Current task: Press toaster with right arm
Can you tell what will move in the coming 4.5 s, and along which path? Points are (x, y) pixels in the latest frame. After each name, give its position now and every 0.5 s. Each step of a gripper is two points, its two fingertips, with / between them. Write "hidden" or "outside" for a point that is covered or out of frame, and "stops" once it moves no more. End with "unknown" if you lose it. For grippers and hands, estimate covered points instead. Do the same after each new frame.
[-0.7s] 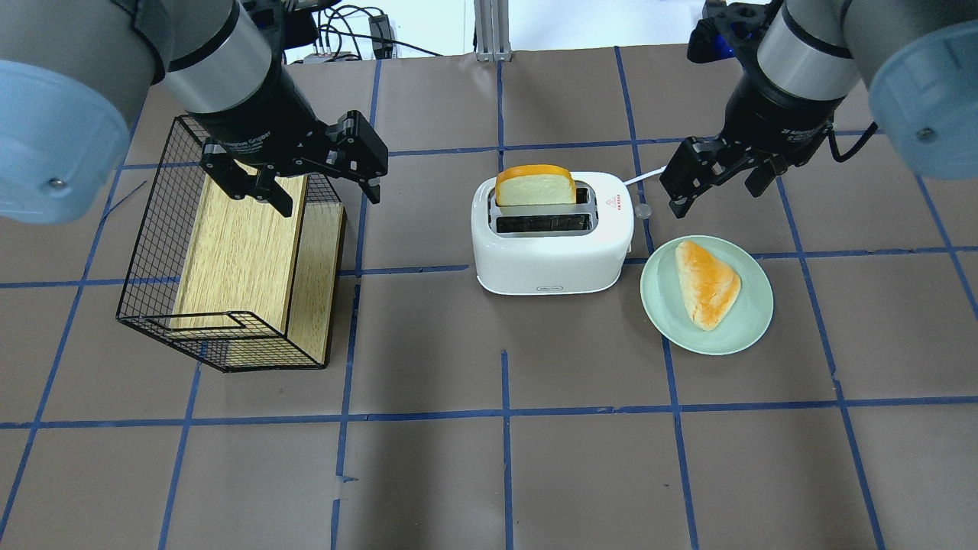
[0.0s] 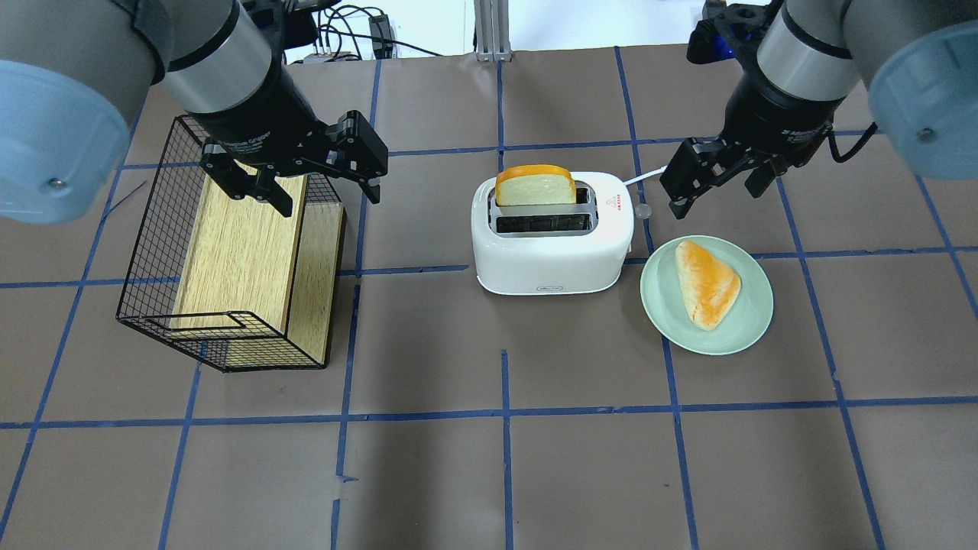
right gripper: (677, 214)/(753, 192) (680, 229)/(707, 224) (682, 220)/(691, 221) (677, 206)/(686, 206) (665, 204)/(674, 202) (651, 211)/(660, 209) (645, 219)/(655, 217) (640, 226)/(649, 225) (642, 220)/(652, 219) (651, 197)/(660, 197)

